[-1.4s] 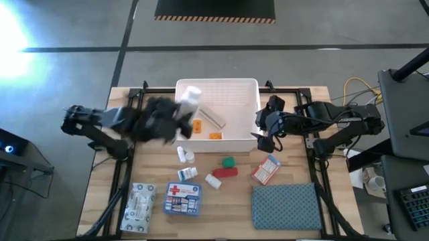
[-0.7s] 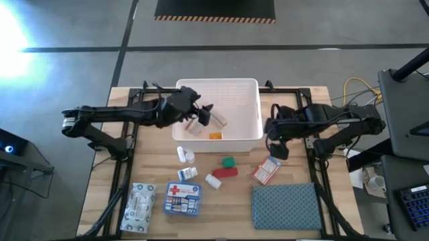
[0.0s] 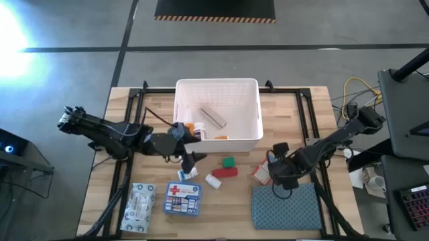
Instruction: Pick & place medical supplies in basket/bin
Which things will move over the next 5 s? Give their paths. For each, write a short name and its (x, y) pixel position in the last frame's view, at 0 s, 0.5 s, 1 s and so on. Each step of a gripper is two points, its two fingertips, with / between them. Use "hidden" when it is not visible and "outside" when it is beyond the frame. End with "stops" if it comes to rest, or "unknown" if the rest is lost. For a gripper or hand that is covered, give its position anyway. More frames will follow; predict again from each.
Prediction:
red, white and blue carton: (266, 170) (265, 169) (264, 168) (260, 165) (255, 161) (250, 154) (244, 145) (238, 135) (235, 131) stops
robot's left gripper: (200, 140)/(206, 153) (197, 143)/(204, 155) (197, 143)/(204, 155) (197, 143)/(204, 155) (197, 143)/(203, 156) (195, 146)/(201, 160) (184, 155)/(191, 169) (163, 157)/(176, 162) (168, 158)/(181, 158) (175, 154)/(183, 155) (178, 156)/(183, 157)
robot's right gripper: (279, 175)/(275, 159) (271, 178)/(265, 163) (268, 176)/(264, 166) (263, 172)/(263, 171) (260, 176)/(260, 176) (255, 128)/(255, 128) (237, 104)/(238, 103) (231, 105)/(240, 93) (244, 102)/(255, 88) stops

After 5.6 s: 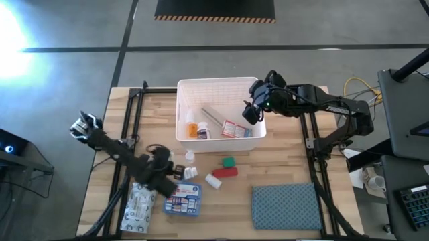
slim white tube: (170, 157) (188, 112) (208, 108) (213, 125) stops
robot's left gripper: (170, 162)/(170, 162) (186, 115)/(186, 115) (194, 100)/(204, 108) (185, 124)/(194, 136) (176, 162)/(186, 170) (183, 162)/(194, 168) (186, 155)/(197, 159) (179, 162)/(182, 163) (176, 163)/(178, 165) (178, 164)/(188, 172) (178, 153)/(188, 159)
robot's right gripper: (245, 101)/(256, 88) (245, 100)/(255, 87) (248, 101)/(258, 87) (249, 102)/(259, 88) (249, 102)/(259, 88) (249, 102)/(259, 88) (249, 102)/(259, 88) (249, 102)/(259, 88) (250, 100)/(259, 86) (253, 102)/(262, 87) (254, 100)/(263, 85)

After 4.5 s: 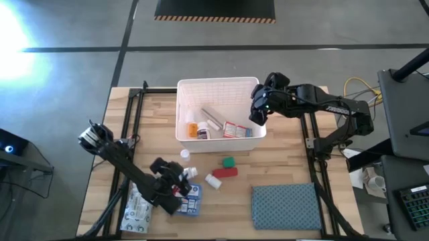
small white jar: (185, 155) (185, 155) (185, 154) (184, 154) (178, 136) (176, 121) (189, 114) (199, 109) stops
robot's left gripper: (178, 164)/(188, 172) (178, 153)/(188, 159) (180, 150)/(190, 155) (180, 150)/(186, 153) (170, 147)/(176, 150) (177, 110)/(184, 114) (216, 108)/(220, 114) (192, 108)/(200, 116) (176, 155)/(181, 169) (184, 163)/(188, 176) (185, 163)/(189, 176)
robot's right gripper: (253, 102)/(262, 87) (254, 100)/(263, 85) (255, 98)/(264, 84) (254, 97)/(264, 83) (254, 96)/(264, 82) (253, 93)/(264, 80) (252, 93)/(262, 79) (256, 95)/(266, 81) (255, 96)/(265, 82) (252, 95)/(262, 81) (269, 134)/(274, 118)

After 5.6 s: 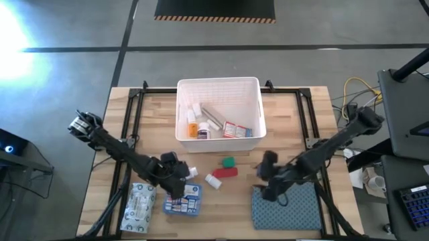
red oblong case: (225, 173) (225, 173) (222, 172) (221, 173) (220, 164) (218, 140) (217, 123) (217, 133) stops
white bottle with blue label: (188, 174) (188, 174) (188, 174) (188, 174) (188, 174) (188, 174) (188, 174) (188, 174) (188, 174) (188, 174) (197, 149)
robot's right gripper: (254, 184)/(255, 169) (235, 186)/(234, 171) (228, 184)/(227, 170) (228, 183)/(227, 169) (228, 178)/(228, 176) (226, 173)/(226, 173) (228, 122)/(229, 121) (224, 128)/(228, 114) (248, 162)/(252, 144) (248, 173)/(255, 157) (240, 174)/(245, 158)

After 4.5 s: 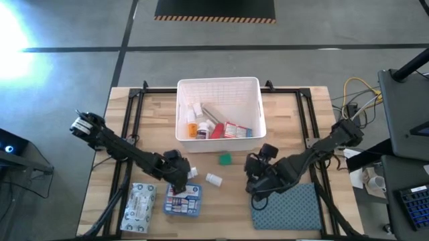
slim white tube: (212, 125) (212, 125) (212, 125) (212, 125) (212, 125) (210, 123) (209, 118) stops
white bottle with blue label: (188, 174) (197, 149) (207, 124) (207, 109) (193, 108) (192, 107) stops
green bandage roll: (225, 159) (225, 159) (225, 159) (225, 159) (225, 159) (223, 158) hidden hidden (220, 148) (227, 108) (234, 117)
robot's left gripper: (184, 167)/(187, 179) (184, 167)/(186, 175) (193, 129)/(197, 139) (194, 97)/(204, 113) (187, 137)/(194, 156) (180, 157)/(188, 173) (180, 158)/(187, 174) (181, 159)/(188, 175) (180, 160)/(187, 177) (179, 160)/(187, 176) (198, 170)/(198, 189)
robot's right gripper: (248, 173)/(255, 157) (240, 174)/(245, 158) (237, 163)/(243, 147) (245, 176)/(244, 160) (232, 185)/(228, 170) (223, 170)/(222, 156) (222, 161)/(223, 148) (227, 161)/(228, 157) (219, 137)/(219, 135) (226, 102)/(232, 95) (234, 141)/(237, 126)

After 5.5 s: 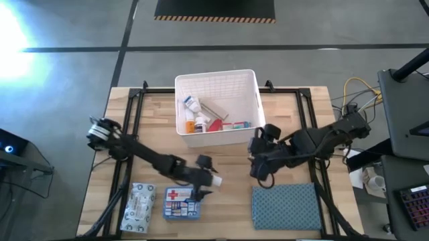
small white pill bottle: (214, 180) hidden (210, 131) (204, 116) (210, 104) (226, 101) stops
blue first aid kit: (182, 202) (182, 202) (182, 202) (182, 202) (182, 202) (182, 202) (182, 202) (182, 202) (186, 202) (190, 201) (188, 198)
patterned wipes pack: (139, 208) (139, 208) (139, 208) (139, 208) (139, 208) (139, 208) (139, 208) (139, 208) (141, 204) (142, 200) (142, 196)
robot's left gripper: (217, 172)/(213, 190) (216, 174)/(212, 185) (210, 162)/(209, 169) (205, 83)/(212, 94) (183, 122)/(190, 136) (148, 166)/(162, 174) (160, 199)/(167, 213) (163, 205)/(171, 216) (171, 202)/(179, 211) (174, 200)/(181, 210) (174, 198)/(179, 211)
robot's right gripper: (249, 157)/(253, 142) (250, 161)/(255, 147) (250, 150)/(255, 137) (259, 121)/(266, 110) (250, 141)/(255, 128) (233, 151)/(236, 139) (235, 168)/(238, 157) (234, 185)/(241, 180) (214, 196)/(221, 193) (205, 197)/(211, 195) (201, 195)/(206, 190)

